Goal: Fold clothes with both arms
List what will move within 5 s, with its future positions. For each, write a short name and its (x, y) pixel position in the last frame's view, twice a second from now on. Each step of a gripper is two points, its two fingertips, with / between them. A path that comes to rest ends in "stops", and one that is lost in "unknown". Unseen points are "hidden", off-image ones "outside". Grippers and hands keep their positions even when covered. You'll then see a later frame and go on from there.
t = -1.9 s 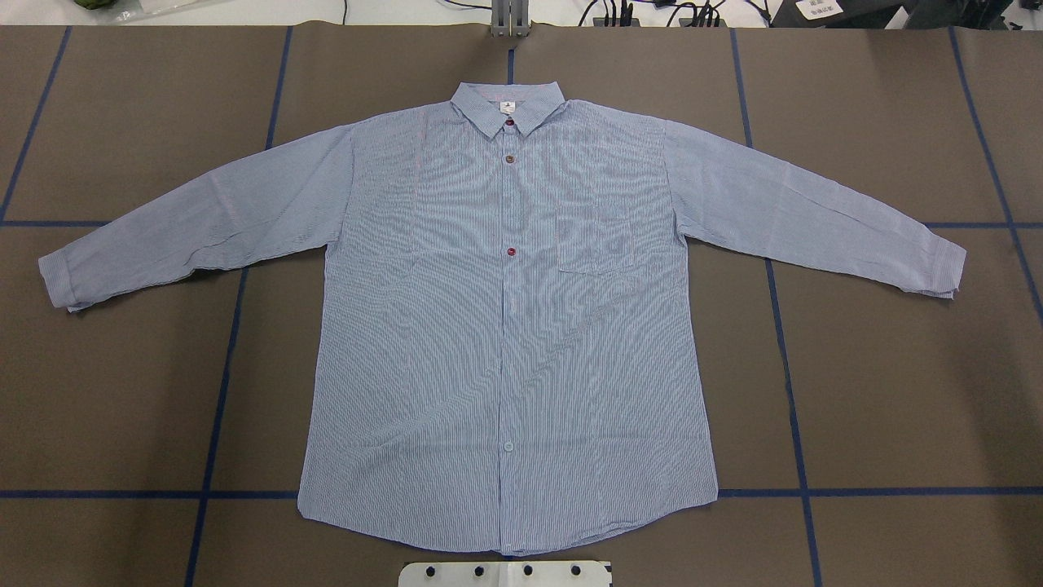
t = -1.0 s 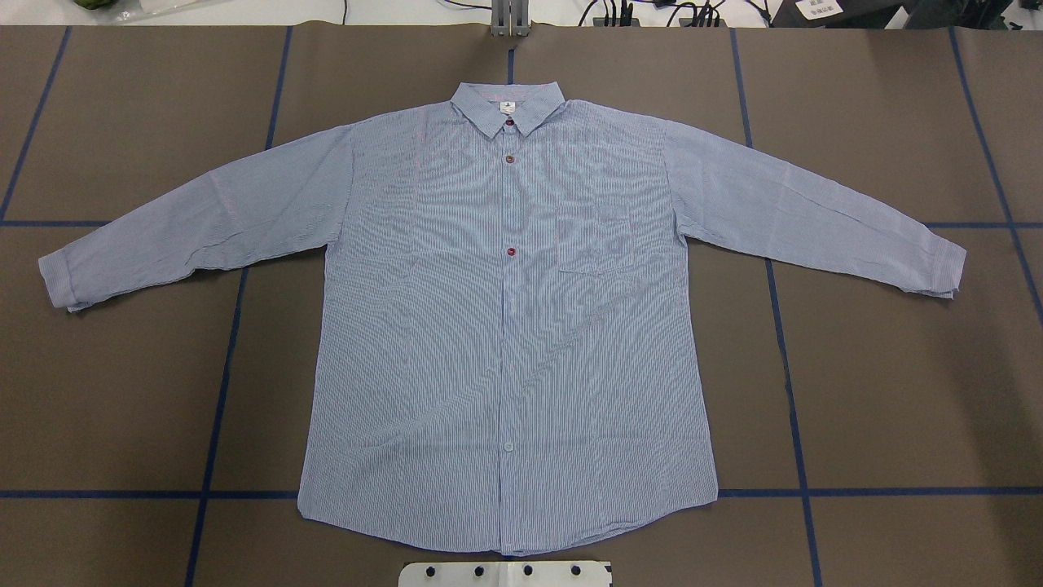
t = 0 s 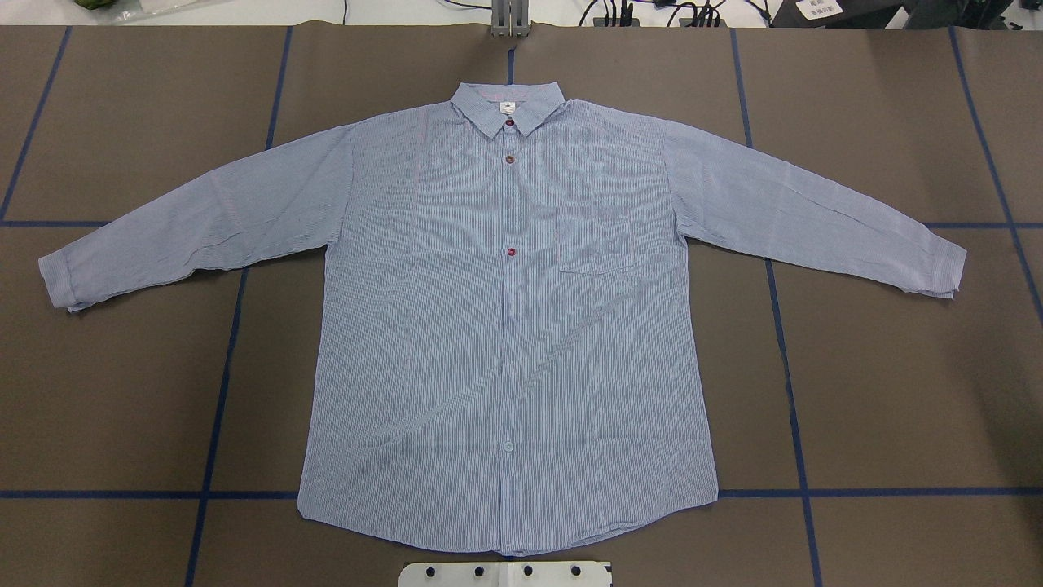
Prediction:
blue striped shirt: (505, 307) (505, 307) (505, 307) (505, 307) (505, 307) (499, 307) (491, 307) (483, 308) (473, 313) stops
robot's right gripper: outside (973, 262)/(1023, 269) (940, 281)/(983, 287) (933, 290)/(969, 295) (942, 291)/(947, 292) (931, 275)/(932, 275) (835, 198)/(835, 198) (683, 147)/(683, 147) (540, 133)/(540, 133) (453, 165)/(453, 165) (415, 204)/(417, 205)

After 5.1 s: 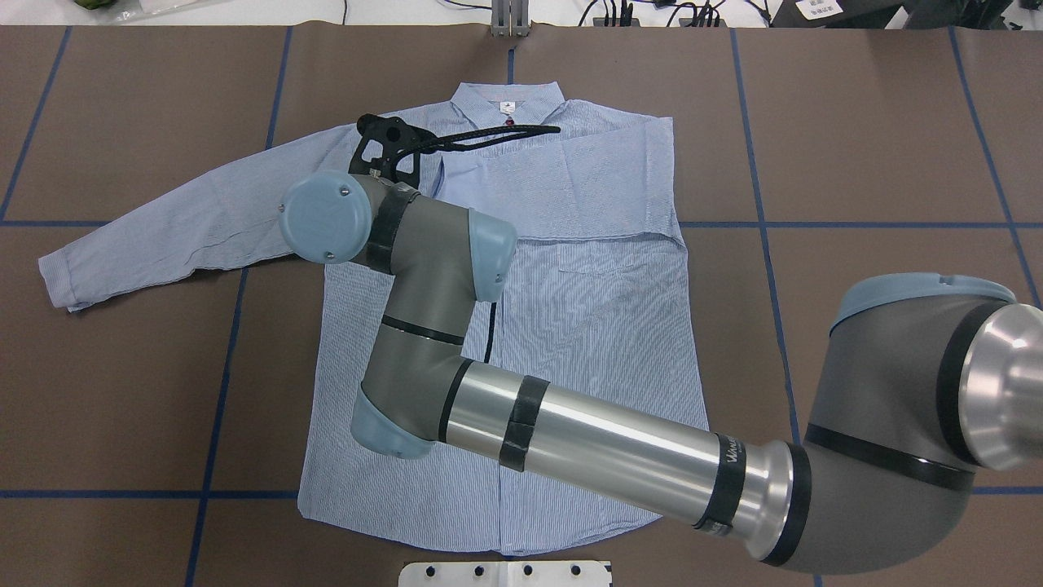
robot's left gripper: outside outside outside outside outside outside/(38, 283) (24, 295)/(54, 299) (42, 293)/(65, 294) (60, 282)/(84, 284) (58, 286)/(82, 289) (60, 292)/(77, 294)
robot's right gripper: (413, 207)/(415, 208) (381, 211)/(428, 226) (439, 144)/(496, 165) (579, 97)/(644, 111) (762, 94)/(833, 95) (942, 129)/(1006, 124) (1016, 148)/outside stops

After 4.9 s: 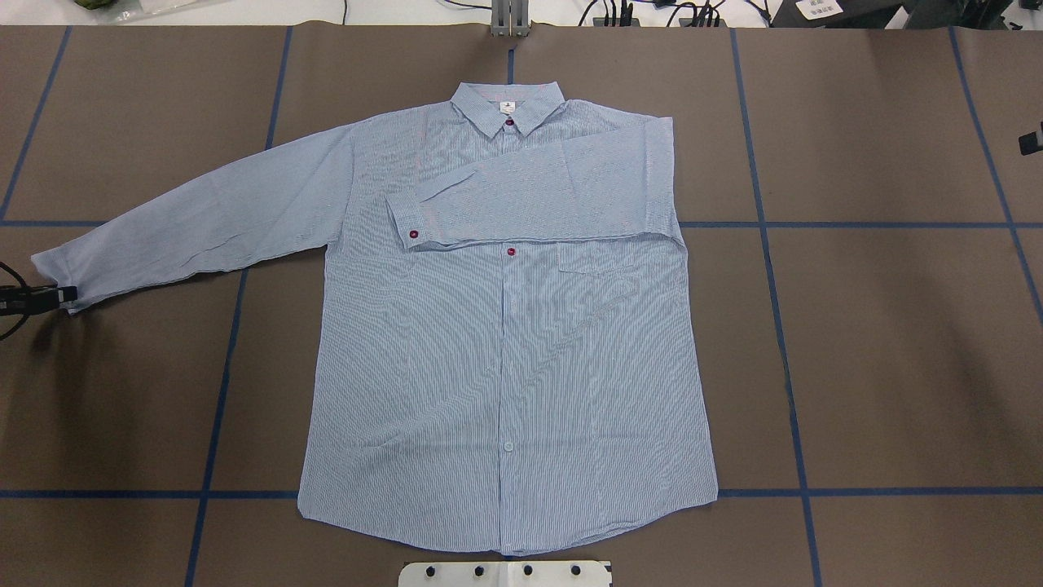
blue striped shirt: (468, 316) (468, 316) (474, 316) (489, 318) (506, 326) stops
robot's left gripper: (58, 291)/(78, 293) (70, 295)/(72, 296) (118, 268)/(119, 268) (260, 193)/(261, 193) (430, 173)/(432, 173) (522, 217)/(524, 217) (567, 276)/(591, 276) (562, 289)/(621, 291) (500, 299)/(563, 312) (432, 320)/(493, 339) (344, 367)/(403, 382)
robot's right gripper: (1021, 147)/outside (1020, 147)/outside (1020, 148)/outside (1019, 148)/outside (1020, 149)/outside (1019, 149)/outside (1019, 148)/outside (1013, 146)/outside (939, 174)/(1002, 180) (838, 274)/(905, 287) (764, 377)/(831, 391)

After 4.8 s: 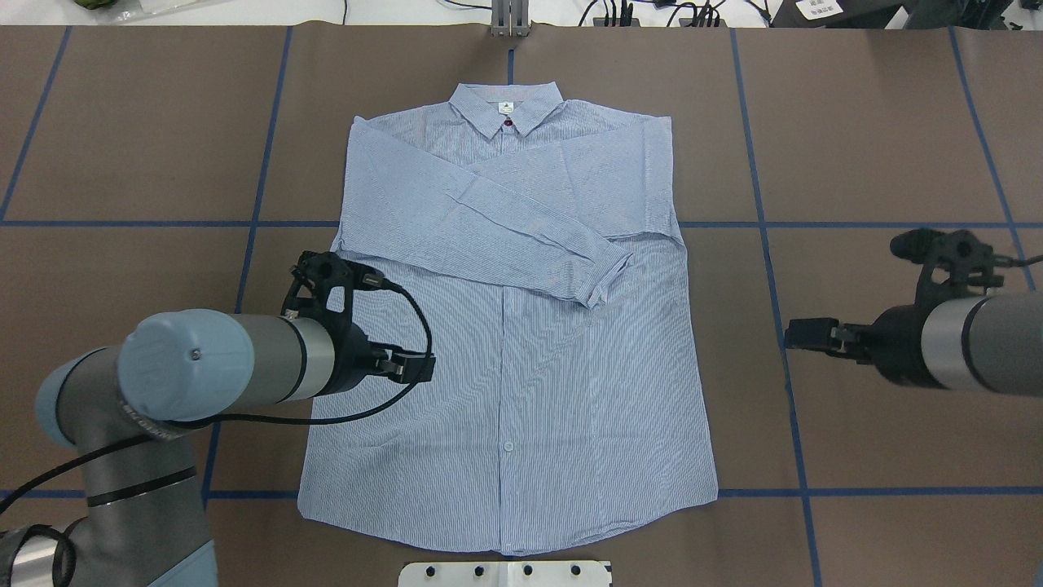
robot's left gripper: (373, 342)/(433, 359) (324, 413)/(383, 426) (306, 479)/(368, 483) (296, 496)/(350, 495) (295, 500)/(343, 499) (301, 500)/(335, 499) (312, 499)/(325, 499) (320, 498)/(321, 498) (328, 493)/(328, 493) stops
robot's right gripper: (789, 337)/(856, 351) (741, 414)/(808, 428) (729, 435)/(796, 447) (727, 439)/(794, 450) (727, 440)/(794, 451) (728, 439)/(795, 450) (728, 440)/(795, 451) (727, 443)/(794, 454) (719, 454)/(786, 467) (709, 473)/(766, 487) (690, 485)/(733, 495)

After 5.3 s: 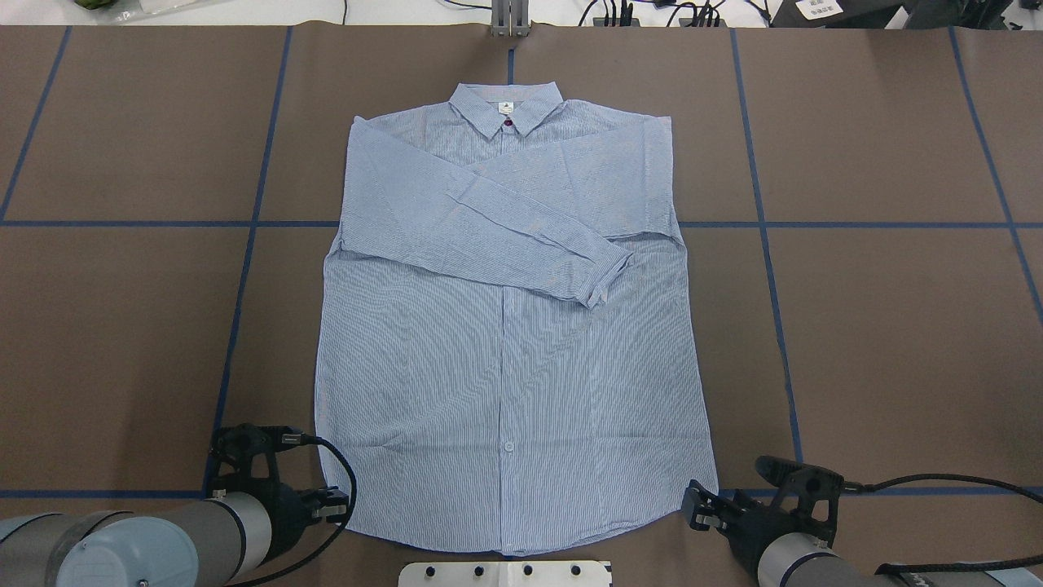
blue striped shirt: (512, 329) (513, 329) (513, 328) (513, 328) (513, 328) (513, 328) (515, 328) (517, 330) (519, 332) (518, 324) (512, 289)
robot's left gripper: (335, 492)/(335, 492) (336, 494)/(336, 494) (337, 496)/(338, 496) (338, 497)/(339, 497) (339, 497)/(340, 497) (341, 497)/(341, 497) (343, 498)/(343, 498) (308, 531)/(308, 531) (274, 513)/(274, 513) (315, 356)/(316, 356) (310, 245)/(311, 246)
robot's right gripper: (691, 487)/(733, 496) (699, 495)/(720, 499) (705, 494)/(715, 496) (707, 495)/(718, 497) (708, 497)/(718, 499) (709, 499)/(714, 500) (715, 495)/(716, 495) (768, 519)/(768, 519) (760, 459)/(760, 459) (765, 322)/(765, 322) (702, 239)/(702, 239)

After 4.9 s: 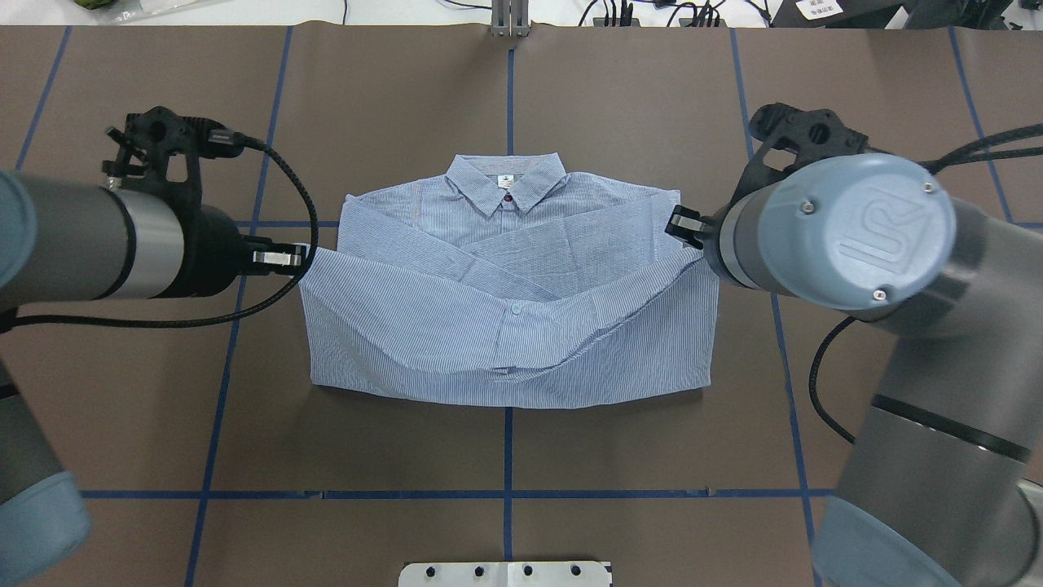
robot's left gripper: (303, 257)/(304, 257) (352, 214)/(353, 214) (344, 187)/(345, 187) (351, 186)/(352, 187) (349, 177)/(349, 178) (342, 167)/(343, 167) (300, 146)/(347, 168) (288, 206)/(338, 227) (306, 288)/(352, 305) (307, 324)/(336, 336) (316, 352)/(325, 356)
robot's right gripper: (711, 246)/(712, 247) (688, 205)/(688, 206) (702, 180)/(703, 180) (699, 186)/(700, 186) (686, 178)/(686, 178) (681, 177)/(683, 177) (667, 168)/(704, 178) (659, 162)/(717, 178) stops

